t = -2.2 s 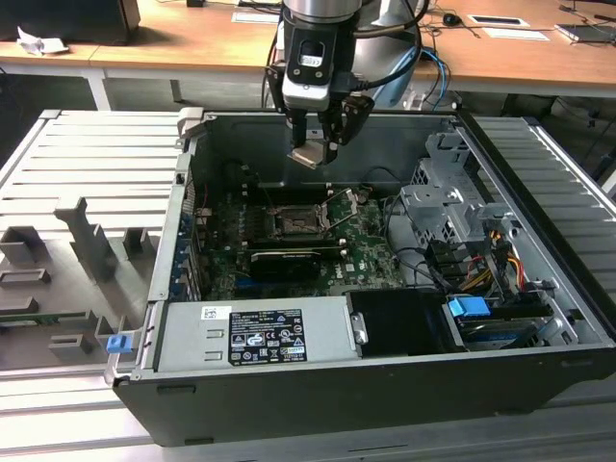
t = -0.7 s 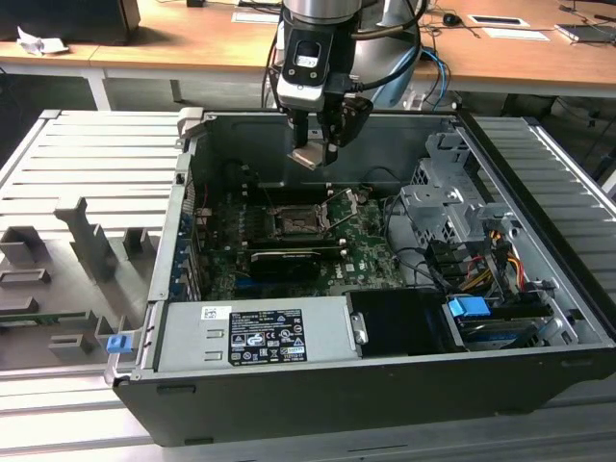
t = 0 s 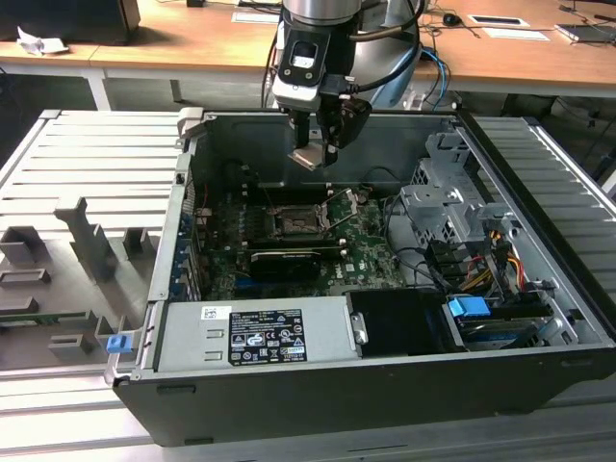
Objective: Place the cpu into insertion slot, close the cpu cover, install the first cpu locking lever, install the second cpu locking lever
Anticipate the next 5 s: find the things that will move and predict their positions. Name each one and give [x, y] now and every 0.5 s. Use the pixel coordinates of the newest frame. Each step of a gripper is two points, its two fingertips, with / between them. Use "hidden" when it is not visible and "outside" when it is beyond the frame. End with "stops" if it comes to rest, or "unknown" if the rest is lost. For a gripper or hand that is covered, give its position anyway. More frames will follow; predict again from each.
square silver CPU chip: [311, 155] [311, 156] [311, 156] [311, 158] [311, 159] [311, 162] [310, 165] [310, 167] [310, 170] [309, 176] [309, 182]
gripper: [326, 167]/[303, 151] [326, 167]/[303, 151] [326, 168]/[304, 152] [326, 169]/[305, 152] [325, 171]/[307, 153] [325, 174]/[309, 155] [324, 177]/[311, 157] [323, 181]/[312, 161] [322, 184]/[312, 164] [321, 189]/[312, 169] [321, 193]/[312, 173]

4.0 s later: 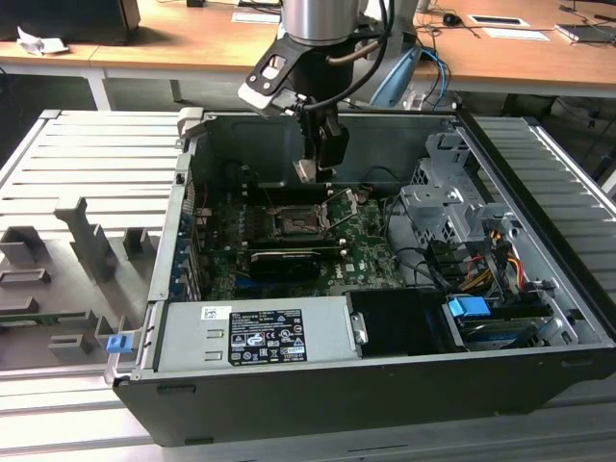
square silver CPU chip: [310, 170] [309, 176] [309, 182] [308, 187] [308, 192] [307, 195] [307, 199] [305, 204] [304, 207] [301, 209] [299, 211]
gripper: [322, 184]/[312, 164] [321, 189]/[312, 169] [321, 193]/[312, 173] [318, 200]/[312, 179] [316, 205]/[311, 185] [316, 208]/[311, 187] [315, 214]/[312, 193] [313, 218]/[309, 198] [310, 222]/[306, 201] [307, 224]/[304, 203] [306, 226]/[302, 206]

